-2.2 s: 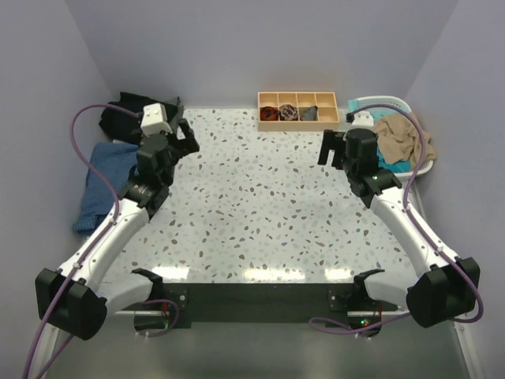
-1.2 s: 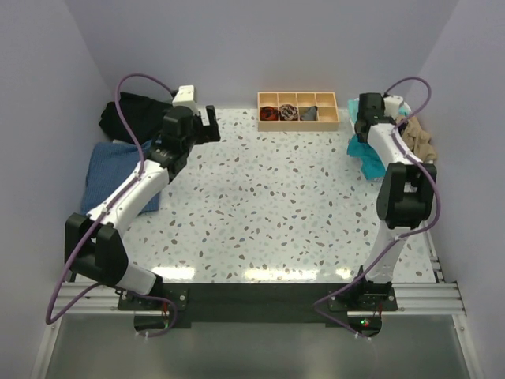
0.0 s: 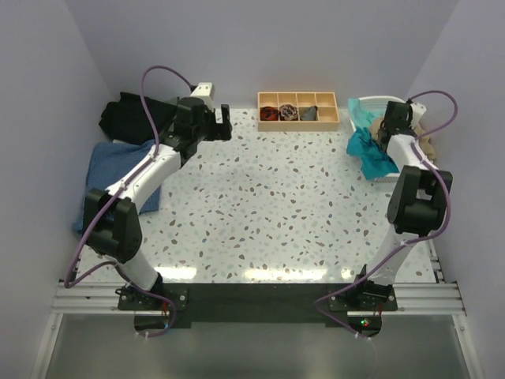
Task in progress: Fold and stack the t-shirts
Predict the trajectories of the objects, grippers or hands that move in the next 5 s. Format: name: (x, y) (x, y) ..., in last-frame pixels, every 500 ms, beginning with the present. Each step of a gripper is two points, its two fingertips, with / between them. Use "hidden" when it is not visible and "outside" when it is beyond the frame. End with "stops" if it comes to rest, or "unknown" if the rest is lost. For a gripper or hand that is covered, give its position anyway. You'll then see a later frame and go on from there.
tan t-shirt: (402, 140) (391, 130) (367, 116) (320, 132) (268, 213) (274, 214) (278, 215) (278, 215) (278, 215) (277, 217) (265, 202)
robot's left gripper: (205, 126)/(231, 127) (207, 128)/(233, 130) (199, 129)/(226, 129) (186, 130)/(214, 128) (184, 143)/(211, 140) (206, 180)/(230, 181) (235, 208)/(258, 213) (235, 215)/(258, 219) (241, 218)/(258, 221) (250, 223)/(252, 223) (223, 192)/(224, 192)
robot's right gripper: (391, 142)/(394, 144) (391, 132)/(391, 132) (368, 74)/(369, 74) (340, 69)/(340, 69) (301, 128)/(302, 128) (312, 149)/(327, 151) (282, 141)/(300, 137) (258, 171)/(275, 163) (259, 177)/(274, 164) (272, 173)/(272, 173) (298, 136)/(298, 136)

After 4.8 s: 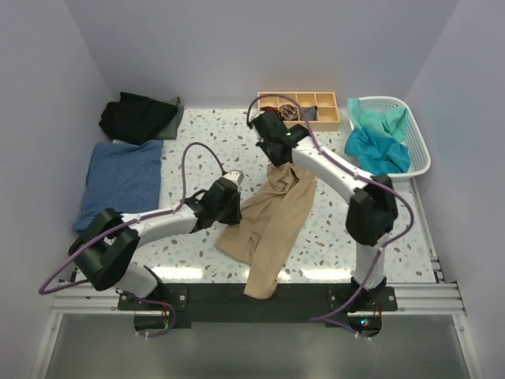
tan t-shirt: (273, 217) (253, 178) (260, 192) (293, 225) (320, 245) (329, 248) (330, 242) (329, 238) (327, 233) (303, 218) (261, 210)
robot's left gripper: (239, 216)/(240, 216) (190, 161)/(191, 161) (166, 150)/(169, 150) (162, 175)/(165, 178) (212, 219)/(233, 227) (250, 236)/(267, 248) (280, 266)/(292, 286) (293, 260)/(306, 282) (293, 261)/(295, 264) (260, 217)/(260, 217) (201, 180)/(201, 180)
robot's right gripper: (282, 157)/(282, 157) (332, 148)/(332, 148) (371, 159)/(371, 159) (405, 184)/(405, 184) (344, 173)/(344, 173) (320, 156)/(320, 156) (330, 141)/(330, 141) (329, 135)/(329, 135) (336, 132)/(336, 132) (346, 139)/(346, 139) (370, 167)/(370, 167)

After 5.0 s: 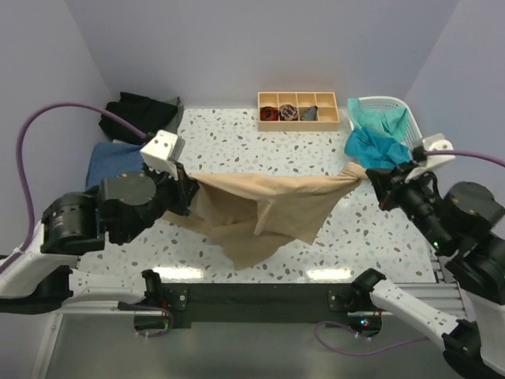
tan t-shirt: (260, 209) (278, 227) (278, 213) (284, 210) (289, 208) stops
robot's left gripper: (203, 181)/(203, 181) (211, 190)/(213, 190) (201, 166)/(204, 166) (175, 134)/(175, 134) (223, 167)/(246, 173) (234, 195)/(254, 200) (242, 198)/(254, 201) (240, 193)/(240, 193) (224, 182)/(243, 186) (238, 199)/(258, 204) (246, 203)/(251, 204)
robot's right gripper: (367, 166)/(368, 166) (359, 175)/(359, 175) (345, 154)/(345, 154) (343, 150)/(343, 150) (333, 132)/(356, 133) (329, 143)/(352, 144) (329, 146)/(351, 147) (325, 158)/(346, 159) (314, 169)/(332, 170) stops

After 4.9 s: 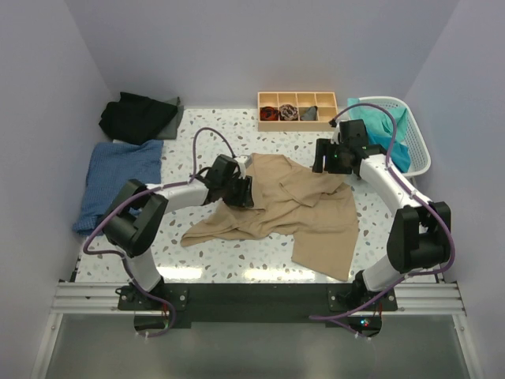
tan t-shirt: (289, 208) (289, 208) (287, 207) (286, 206) (286, 206) (285, 206) (279, 200) (270, 185) (264, 199) (257, 229) (254, 234)
robot's left gripper: (244, 202)/(253, 204) (245, 196)/(245, 196) (227, 172)/(228, 172) (218, 170)/(218, 170) (217, 168)/(217, 168) (215, 166)/(215, 166) (208, 163)/(208, 164) (161, 122)/(161, 122) (94, 157)/(94, 157) (150, 143)/(150, 143) (176, 167)/(176, 167)
robot's right gripper: (313, 170)/(331, 171) (307, 172)/(323, 172) (284, 193)/(299, 189) (276, 179)/(291, 176) (287, 181)/(288, 180) (290, 172)/(292, 171) (299, 168)/(300, 167) (358, 132)/(358, 132) (410, 165)/(411, 165) (338, 137)/(339, 137) (280, 159)/(280, 159)

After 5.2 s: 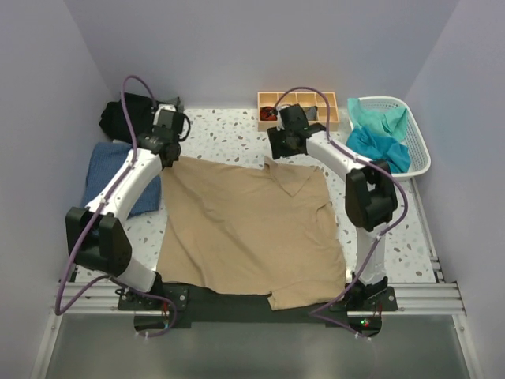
robot's left gripper: (159, 157)/(159, 157) (170, 160)/(170, 160) (173, 161)/(173, 161) (174, 162)/(174, 162) (175, 163)/(175, 163) (177, 165)/(178, 165) (179, 166)/(179, 166) (182, 167)/(182, 167) stops
robot's right gripper: (275, 156)/(287, 153) (308, 153)/(324, 152) (316, 173)/(328, 174) (317, 174)/(317, 174) (302, 159)/(302, 159) (273, 200)/(280, 199) (284, 178)/(296, 175) (290, 189)/(298, 187) (293, 191)/(293, 191) (275, 229)/(279, 227) (281, 214)/(294, 207)

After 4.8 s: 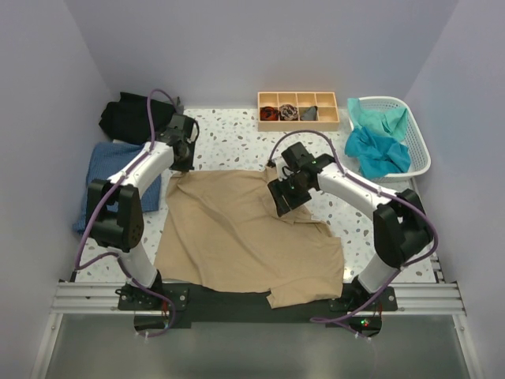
tan t-shirt: (248, 236) (248, 236) (248, 236) (248, 235) (254, 227) (258, 222) (262, 216) stops
robot's left gripper: (184, 170)/(184, 170) (185, 171)/(185, 171) (184, 172)/(185, 172) (185, 173)/(185, 173) (182, 154)/(182, 154) (177, 156)/(177, 156) (168, 153)/(168, 153) (171, 155)/(171, 155) (169, 155)/(180, 156) (171, 155)/(180, 156) (174, 157)/(180, 158)
robot's right gripper: (279, 215)/(291, 208) (283, 216)/(295, 208) (284, 220)/(293, 215) (291, 214)/(291, 214) (334, 167)/(334, 167) (345, 180)/(345, 180) (358, 173)/(358, 173) (341, 165)/(349, 167) (283, 153)/(295, 152) (277, 154)/(290, 152) (274, 154)/(285, 151)

